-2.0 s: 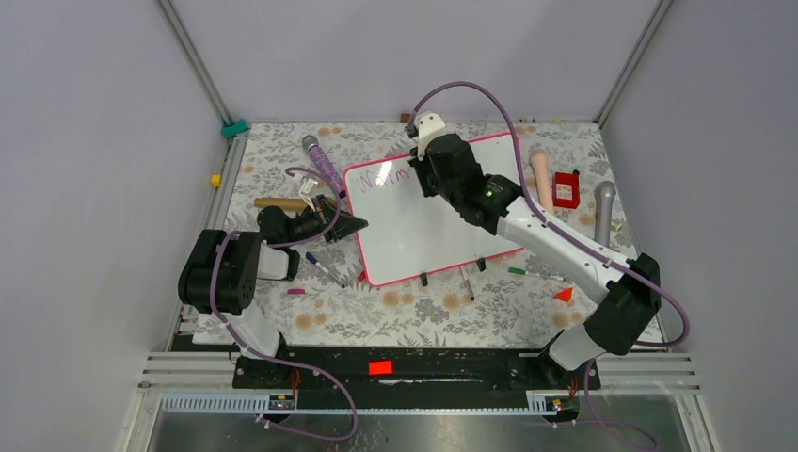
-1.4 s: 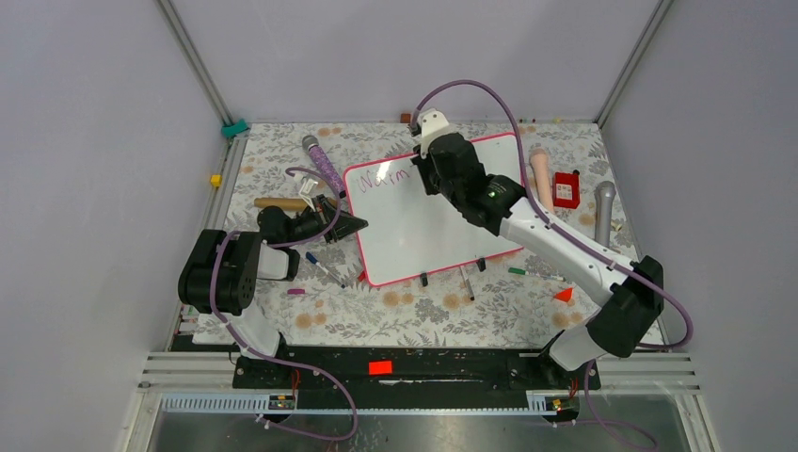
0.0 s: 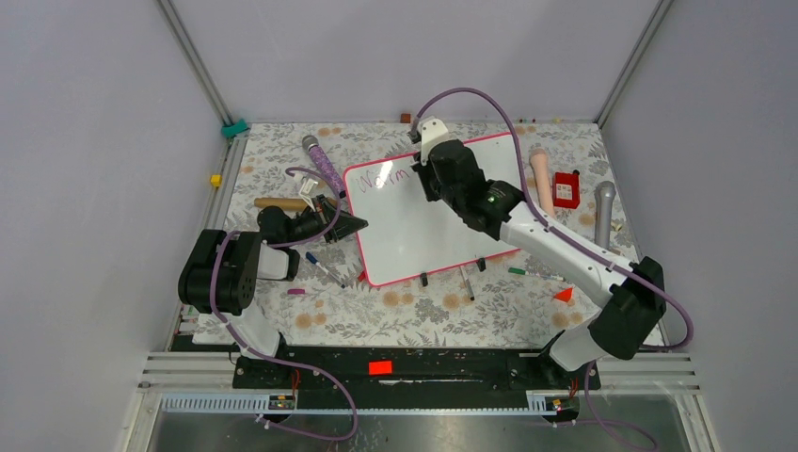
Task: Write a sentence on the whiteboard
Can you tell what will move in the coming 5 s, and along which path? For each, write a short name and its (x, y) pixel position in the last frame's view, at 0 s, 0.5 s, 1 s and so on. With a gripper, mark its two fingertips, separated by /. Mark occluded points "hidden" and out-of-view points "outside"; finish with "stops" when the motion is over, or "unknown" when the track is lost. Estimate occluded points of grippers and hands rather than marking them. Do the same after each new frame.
pink marker: (418, 172) (419, 172) (421, 172) (423, 167) (425, 160) (426, 166) (429, 172) (427, 167) (428, 165) (431, 168) (440, 172)
robot's right gripper: (424, 175)/(426, 174) (428, 181)/(430, 180) (428, 175)/(430, 174) (432, 165)/(434, 164) (430, 161)/(432, 160) (434, 173)/(436, 172) (435, 177)/(437, 176) (432, 172)/(434, 171) (434, 169)/(436, 168) (437, 170)/(439, 169) (440, 177)/(442, 176)

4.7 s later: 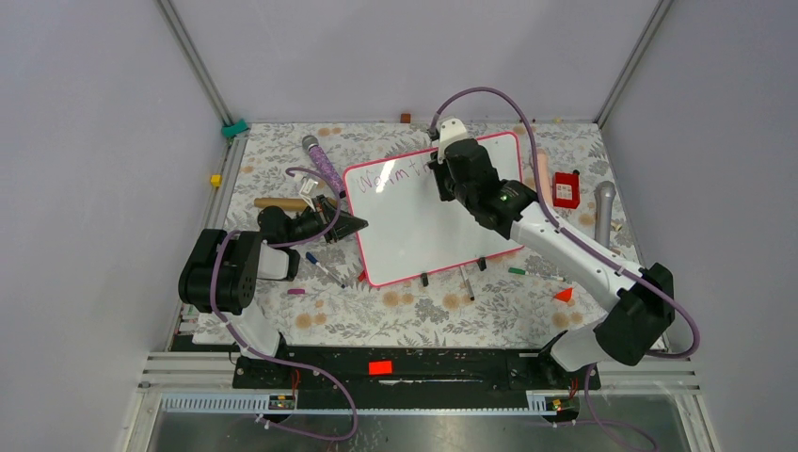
pink marker: (434, 171) (446, 172) (448, 182) (449, 186) (444, 191) (441, 198) (420, 200) (399, 201) (383, 202) stops
robot's right gripper: (440, 176)/(442, 175) (444, 174)/(446, 173) (445, 179)/(447, 178) (445, 183)/(447, 182) (442, 187)/(444, 187) (437, 193)/(439, 192) (404, 215)/(406, 213) (388, 209)/(390, 208) (386, 203)/(388, 202) stops

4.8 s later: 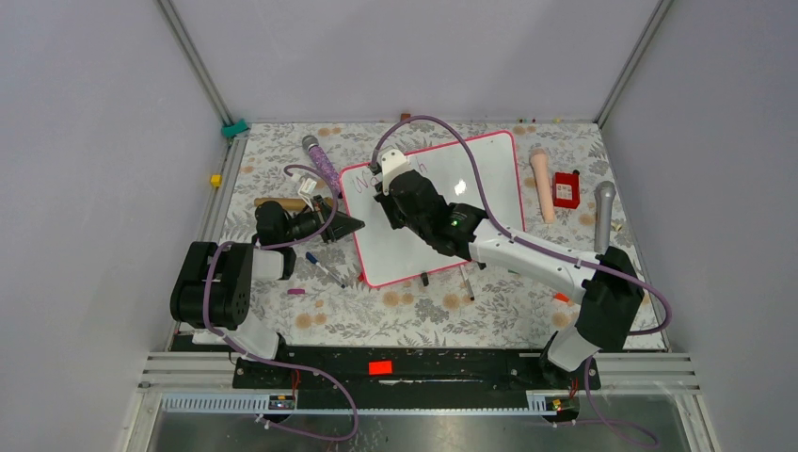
robot's right gripper: (386, 203)/(388, 201) (386, 206)/(388, 205) (388, 204)/(390, 203) (388, 208)/(390, 207) (388, 210)/(389, 208) (391, 215)/(393, 213) (393, 218)/(395, 217) (394, 211)/(396, 210) (393, 204)/(395, 203) (394, 206)/(396, 205) (399, 217)/(401, 215)

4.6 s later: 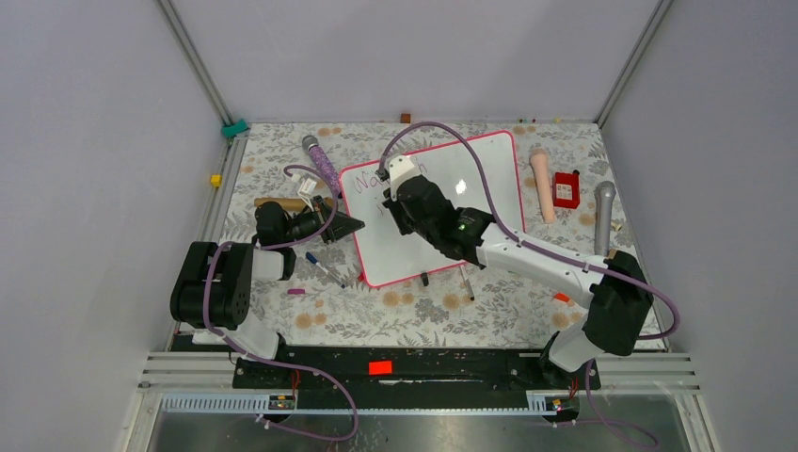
pink marker: (389, 206) (390, 207) (390, 207) (391, 202) (395, 199) (403, 203) (421, 205) (438, 202) (433, 206) (428, 210) (426, 207)
robot's right gripper: (395, 209)/(397, 208) (399, 217)/(401, 215) (394, 210)/(396, 209) (395, 203)/(397, 202) (401, 201)/(403, 200) (406, 211)/(408, 210) (418, 205)/(420, 204) (442, 192)/(444, 191) (439, 186)/(441, 185) (423, 204)/(425, 203) (424, 205)/(426, 204)

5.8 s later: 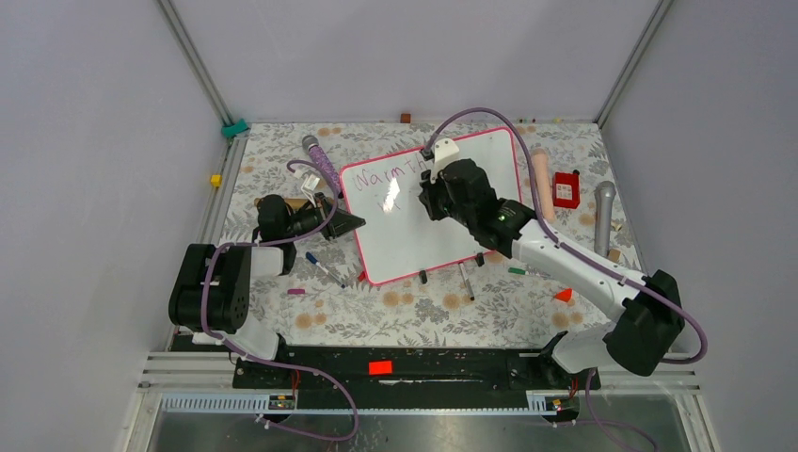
pink marker: (425, 197) (425, 195) (424, 194) (424, 192) (424, 191) (423, 188) (423, 192) (423, 197) (427, 194) (436, 186) (433, 180)

